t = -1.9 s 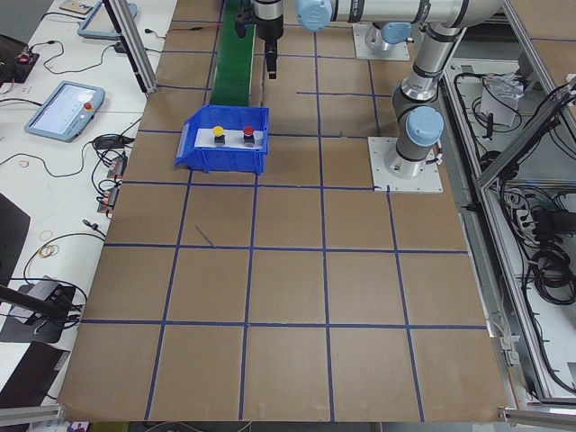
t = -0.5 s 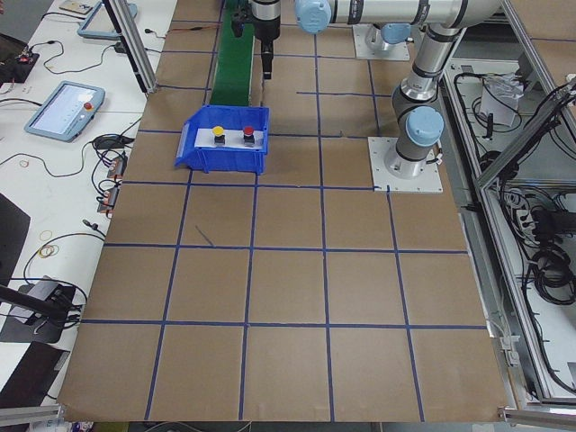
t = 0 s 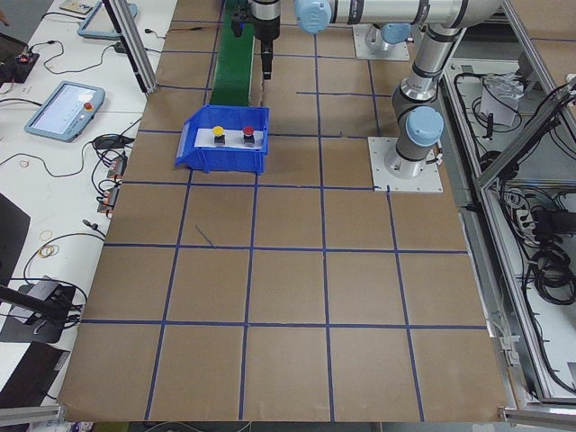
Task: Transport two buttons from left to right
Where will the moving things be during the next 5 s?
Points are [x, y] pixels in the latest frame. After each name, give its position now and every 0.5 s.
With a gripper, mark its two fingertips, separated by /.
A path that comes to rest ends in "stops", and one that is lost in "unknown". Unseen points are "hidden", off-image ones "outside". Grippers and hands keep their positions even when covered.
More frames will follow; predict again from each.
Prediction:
red push button: [248, 136] [248, 136] [248, 136] [248, 136] [248, 136] [248, 136] [248, 136] [244, 132] [239, 128] [234, 124] [232, 111]
robot's left gripper: [268, 80]/[267, 62] [267, 81]/[267, 63] [251, 105]/[253, 86] [240, 118]/[243, 97] [238, 131]/[241, 111] [242, 141]/[245, 122] [245, 144]/[248, 125] [248, 146]/[251, 128] [246, 141]/[247, 133] [235, 129]/[237, 122] [231, 114]/[231, 106]

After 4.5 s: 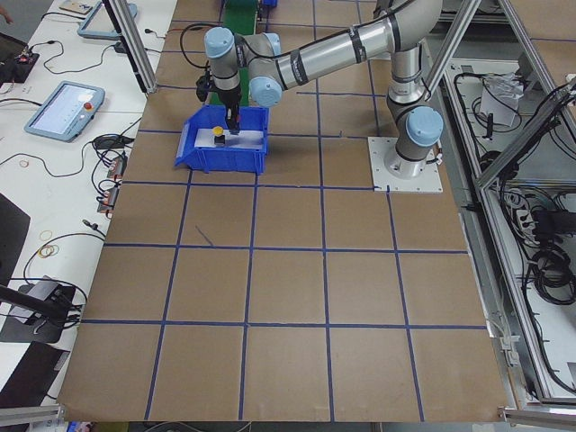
red push button: [234, 124] [232, 111] [231, 97] [229, 87] [230, 85] [230, 85] [231, 86] [232, 85] [232, 83] [232, 81] hidden
robot's left gripper: [235, 129]/[236, 121] [231, 114]/[231, 106] [232, 96]/[231, 88] [230, 90]/[232, 83] [229, 89]/[231, 83] [227, 94]/[228, 87] [228, 94]/[230, 87] [233, 91]/[236, 74] [226, 89]/[230, 71] [223, 105]/[225, 86] [221, 124]/[224, 105]

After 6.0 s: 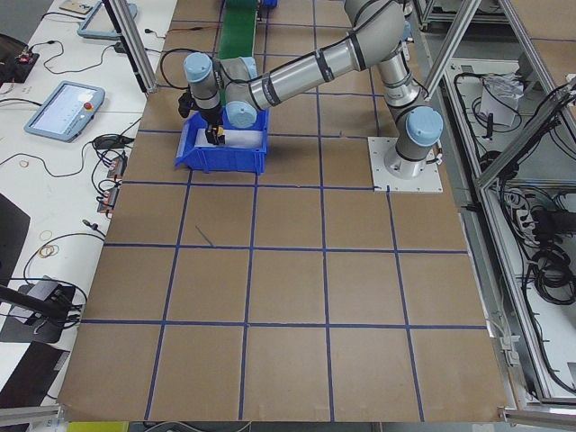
red push button: hidden hidden hidden hidden [234, 66] hidden hidden hidden hidden [235, 55] [236, 52]
yellow push button: [219, 136] [219, 136] [220, 130] [224, 113] [226, 98] [227, 85] [229, 84] [230, 86] [230, 86] [230, 84] [230, 81]
robot's left gripper: [216, 145]/[220, 126] [217, 146]/[220, 129] [216, 140]/[218, 132] [222, 121]/[223, 113] [230, 87]/[230, 80] [227, 87]/[227, 80] [227, 93]/[227, 86] [228, 95]/[229, 85] [227, 88]/[227, 70] [240, 86]/[240, 67] [270, 78]/[270, 60]

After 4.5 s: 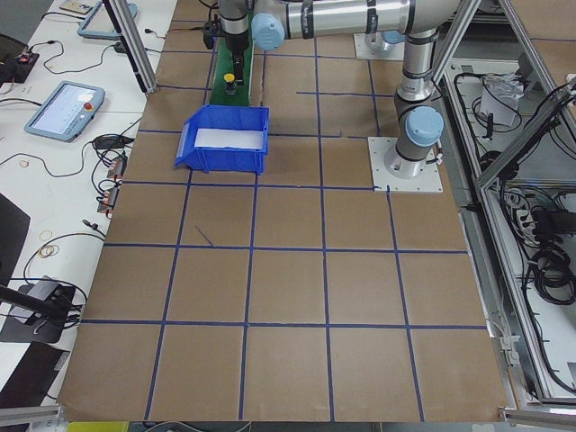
red push button: [235, 55] [236, 52] [236, 50] [236, 48] [237, 46] [237, 44] [238, 42] [238, 40] [238, 38] stops
yellow push button: [230, 84] [230, 81] [230, 79] [231, 77] [231, 75] [232, 72] [232, 70] [232, 67] [232, 65] stops
robot's left gripper: [241, 85]/[241, 67] [270, 78]/[270, 60] [266, 79]/[267, 61] stops

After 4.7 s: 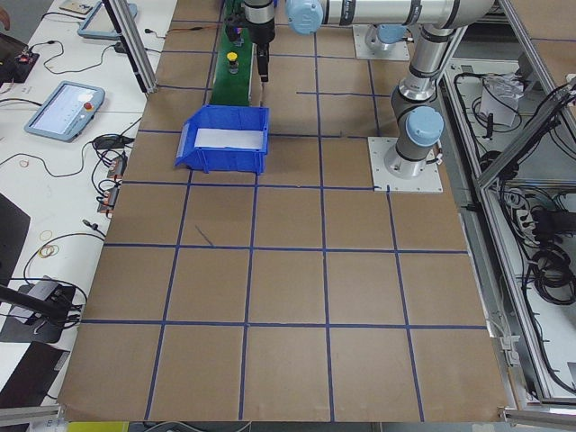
yellow push button: [233, 62] [233, 60] [233, 58] [234, 56] [234, 54] [235, 52] [235, 50] [235, 48] [236, 46] stops
robot's right gripper: outside outside outside outside outside outside [243, 1]/outside [247, 6]/[229, 3] [253, 12]/[235, 10] [254, 14]/[236, 11] [249, 12]/[231, 8]

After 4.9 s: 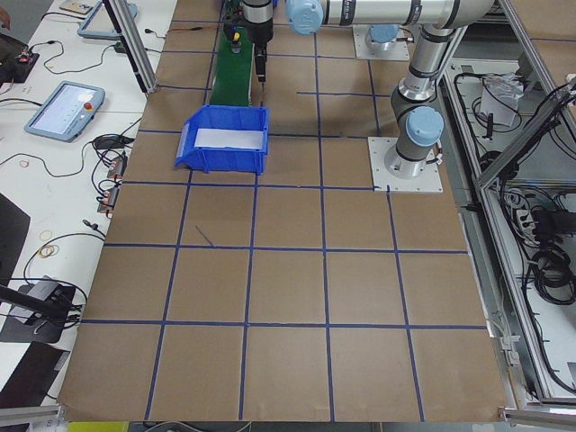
yellow push button: [236, 42] [236, 40] [237, 39] [237, 37] [237, 35] [237, 34] [237, 32] [237, 30] [238, 28] stops
robot's right gripper: [249, 12]/[232, 8] [249, 12]/[231, 9] [249, 12]/[232, 9] [249, 13]/[232, 9] [249, 14]/[232, 10] [246, 12]/[238, 10] [242, 4]/[236, 3] outside outside outside outside

